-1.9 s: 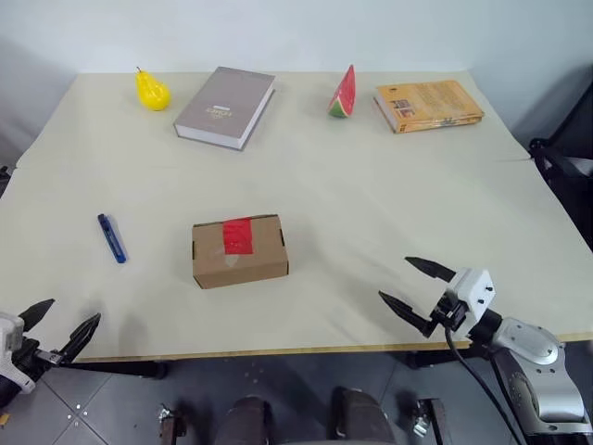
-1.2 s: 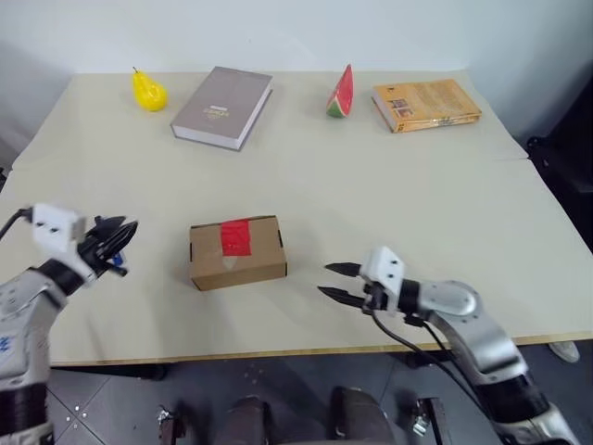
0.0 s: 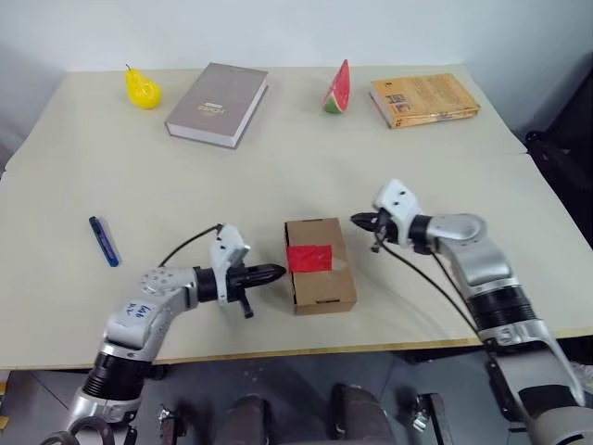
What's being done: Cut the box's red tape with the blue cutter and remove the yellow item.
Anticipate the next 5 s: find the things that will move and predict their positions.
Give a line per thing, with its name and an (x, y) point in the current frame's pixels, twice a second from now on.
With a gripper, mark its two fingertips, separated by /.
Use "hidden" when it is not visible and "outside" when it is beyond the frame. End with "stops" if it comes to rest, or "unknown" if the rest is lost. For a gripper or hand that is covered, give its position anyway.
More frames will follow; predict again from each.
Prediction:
cardboard box with red tape: (320, 267) (319, 269) (318, 271) (316, 270) (331, 245) (340, 240) (347, 238) (349, 237) (346, 237) (346, 238) (353, 239)
blue cutter: (105, 241) (111, 237) (117, 234) (115, 235) (118, 234) (119, 234) (119, 234) (120, 233) (115, 235) (115, 235) (125, 232)
left gripper: (284, 269)/(286, 271) (292, 251)/(293, 254) (299, 234)/(300, 236) (260, 300)/(261, 302) (280, 262)/(282, 264) (284, 238)/(285, 240) (306, 245)/(308, 248) (317, 250)/(319, 253) (291, 255)/(293, 259) (152, 269)/(178, 275) (30, 324)/(80, 313)
right gripper: (350, 217)/(351, 220) (350, 244)/(351, 247) (350, 271)/(350, 273) (382, 232)/(382, 235) (381, 227)/(381, 230) (389, 267)/(389, 270) (391, 244)/(391, 247) (391, 234)/(391, 237) (406, 237)/(402, 245) (432, 219)/(417, 255) (378, 248)/(375, 309)

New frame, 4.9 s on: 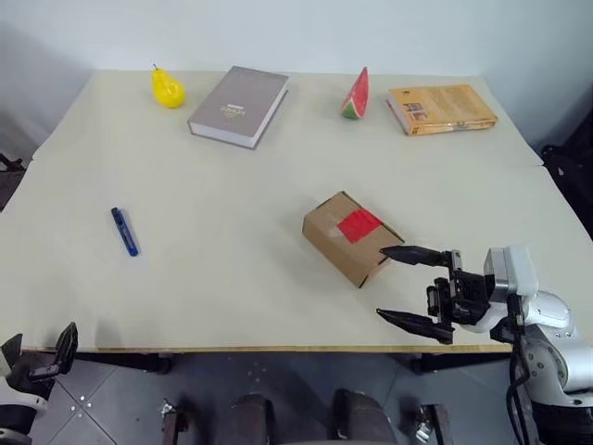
blue cutter: (125, 232) hidden hidden hidden hidden (276, 316) (299, 317) (317, 315) (328, 313) stops
left gripper: (21, 334)/(74, 322) (66, 287)/(102, 279) (111, 241)/(131, 237) (153, 250)/(160, 250) (206, 278)/(209, 282) (258, 306)/(258, 314) (291, 310)/(288, 320) (309, 309)/(307, 319) (321, 309)/(319, 318) stops
right gripper: (379, 250)/(376, 311) (375, 241)/(371, 303) (371, 231)/(366, 295) (368, 236)/(363, 299) (364, 250)/(361, 312) (360, 264)/(359, 326) (357, 284)/(354, 316) (353, 305)/(352, 319) (350, 319)/(350, 323) (352, 318)/(352, 322) (347, 313)/(347, 317)

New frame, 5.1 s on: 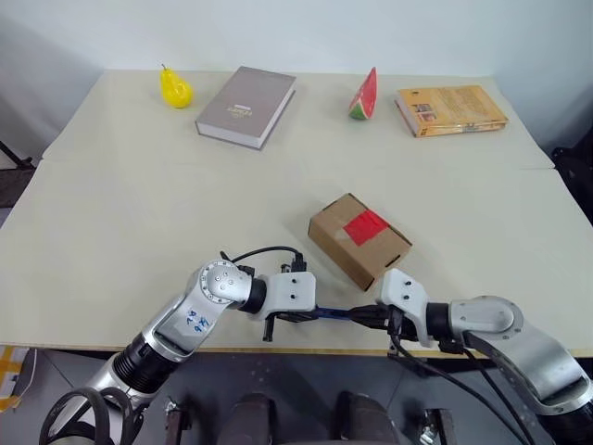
blue cutter: (327, 313) (324, 313) (315, 273) (330, 259) (345, 246) (345, 241) (384, 233) (423, 199) (407, 191) (405, 197) (402, 203)
left gripper: (321, 309)/(319, 318) (321, 309)/(319, 318) (307, 267)/(307, 278) (321, 254)/(321, 265) (335, 241)/(335, 252) (331, 234)/(333, 260) (288, 211)/(298, 241) (321, 211)/(324, 216) (346, 218)/(347, 221) stops
right gripper: (347, 312)/(347, 316) (320, 312)/(320, 316) (370, 262)/(362, 284) (353, 255)/(348, 269) (337, 248)/(335, 254) (342, 246)/(340, 250) (383, 238)/(381, 242) (419, 206)/(418, 210) (401, 197)/(400, 199) (398, 202)/(397, 205) (398, 210)/(397, 213)

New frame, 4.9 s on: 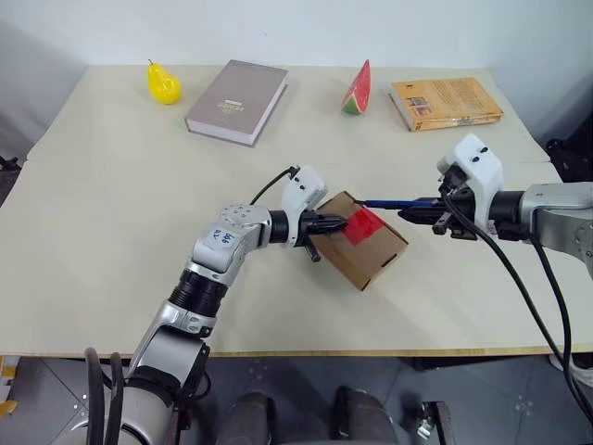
blue cutter: (403, 204) (399, 197) (398, 201) (403, 201) (408, 193) (407, 191) (404, 201) (403, 193) (400, 197) (402, 206) (408, 210)
right gripper: (398, 211)/(397, 214) (396, 204)/(395, 207) (394, 208)/(393, 210) (400, 209)/(399, 211) (406, 199)/(405, 202) (405, 198)/(404, 201) (401, 208)/(400, 211) (400, 200)/(399, 203) (398, 204)/(397, 207) (399, 213)/(399, 216) (408, 220)/(408, 223)

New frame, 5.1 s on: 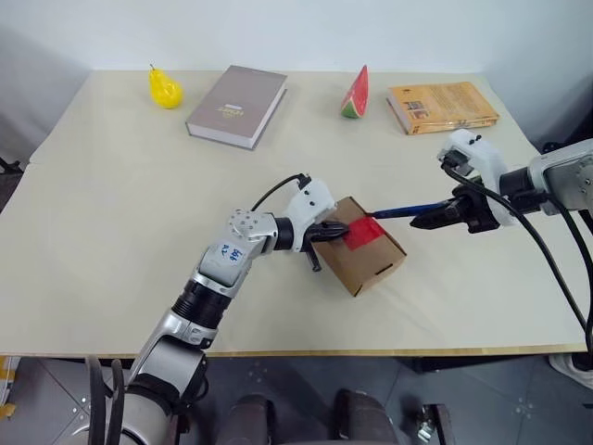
blue cutter: (410, 210) (410, 210) (414, 217) (413, 225) (411, 235) (414, 248) (412, 246) (401, 227) (380, 222) (372, 225) (372, 222)
left gripper: (348, 227)/(349, 230) (349, 228)/(349, 231) (351, 229)/(351, 231) (350, 229)/(350, 232) (349, 231)/(349, 234) (350, 232)/(350, 235) (351, 232)/(351, 235) (352, 204)/(352, 226) (362, 193)/(357, 230) (364, 209)/(359, 230) (352, 214)/(351, 225)
right gripper: (410, 222)/(410, 225) (409, 222)/(410, 225) (415, 233)/(416, 236) (414, 245)/(414, 248) (410, 261)/(410, 264) (415, 285)/(415, 287) (414, 284)/(414, 286) (400, 267)/(400, 270) (380, 263)/(380, 267) (369, 263)/(369, 266) (370, 237)/(370, 242)

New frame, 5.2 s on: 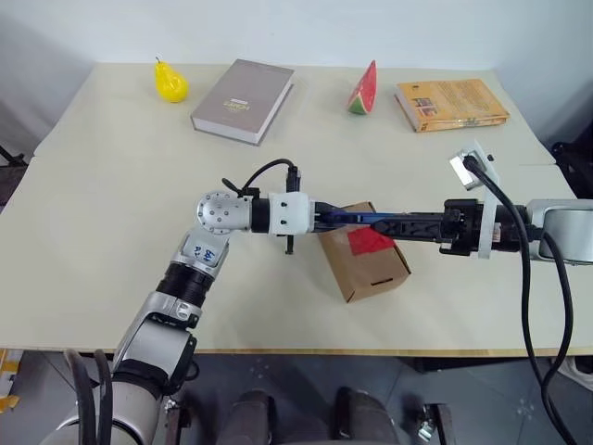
blue cutter: (372, 220) (370, 221) (371, 221) (370, 218) (376, 207) (423, 204) (426, 207) (421, 212) (420, 215) (419, 218) (417, 221)
left gripper: (347, 212)/(346, 223) (350, 216)/(349, 226) (350, 216)/(350, 226) (350, 210)/(349, 224) (342, 189)/(343, 215) (341, 215)/(342, 219) (360, 233)/(360, 237) (359, 228)/(359, 232) stops
right gripper: (372, 222)/(371, 227) (370, 218)/(369, 221) (372, 219)/(371, 222) (369, 217)/(368, 220) (382, 207)/(382, 210) (420, 204)/(420, 207) (423, 207)/(423, 211) (418, 212)/(418, 216) (416, 215)/(416, 219) (416, 218)/(416, 222) (414, 221)/(414, 224)

